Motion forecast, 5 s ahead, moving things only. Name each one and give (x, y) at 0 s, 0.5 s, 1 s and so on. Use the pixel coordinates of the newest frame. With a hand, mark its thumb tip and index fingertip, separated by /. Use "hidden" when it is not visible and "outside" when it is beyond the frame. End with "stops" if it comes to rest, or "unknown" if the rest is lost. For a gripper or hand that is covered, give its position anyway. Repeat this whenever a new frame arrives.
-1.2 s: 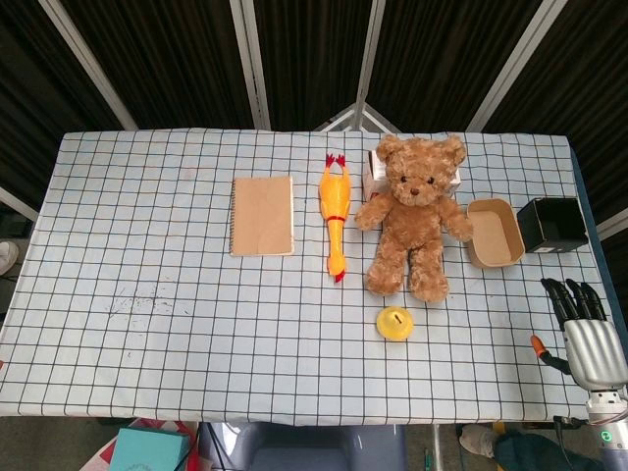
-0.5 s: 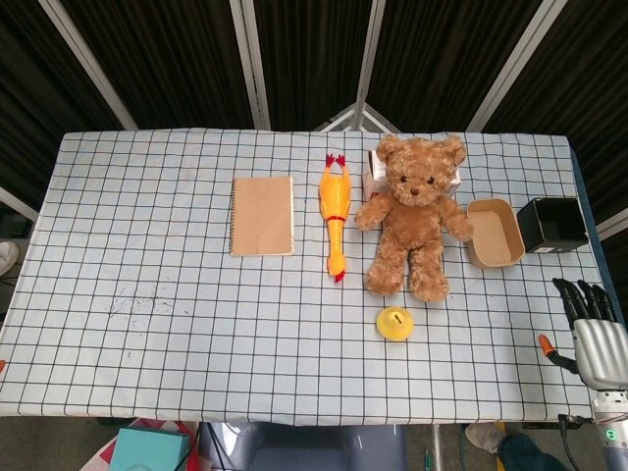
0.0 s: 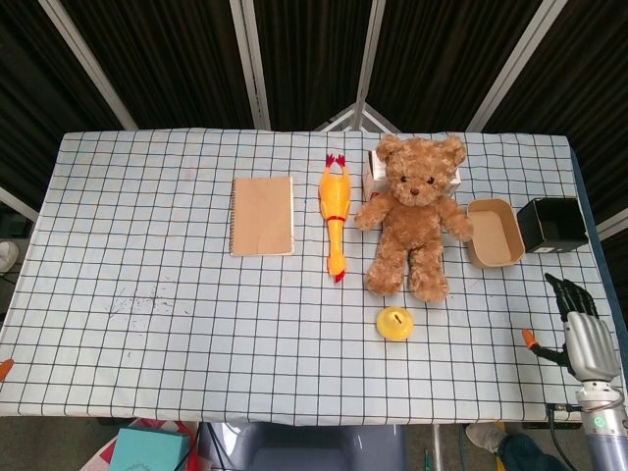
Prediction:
right robot hand: (525, 330)/(546, 274) (491, 296)/(507, 242) (457, 259)/(473, 210) (446, 234)/(460, 204) (450, 232)/(465, 214) (452, 231)/(467, 216) (452, 232)/(467, 217) (451, 234)/(467, 218) (453, 236)/(469, 220) (449, 241)/(466, 222) (447, 241)/(463, 222)

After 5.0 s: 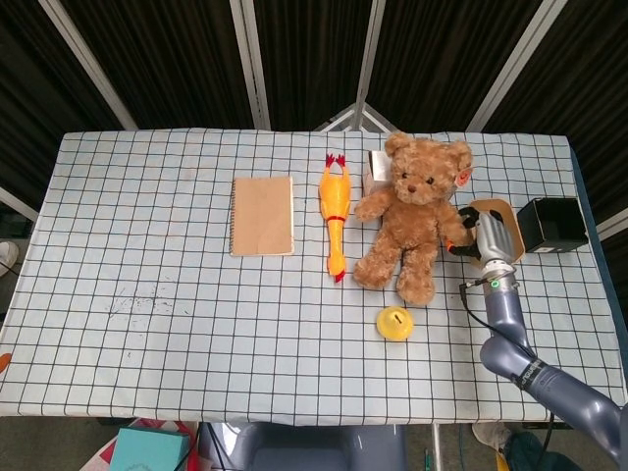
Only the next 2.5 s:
right robot hand: (446, 241)/(463, 222) (447, 241)/(463, 222) (453, 249)/(469, 213) (490, 267)/(516, 219) (520, 303)/(542, 253) (525, 344)/(524, 288)

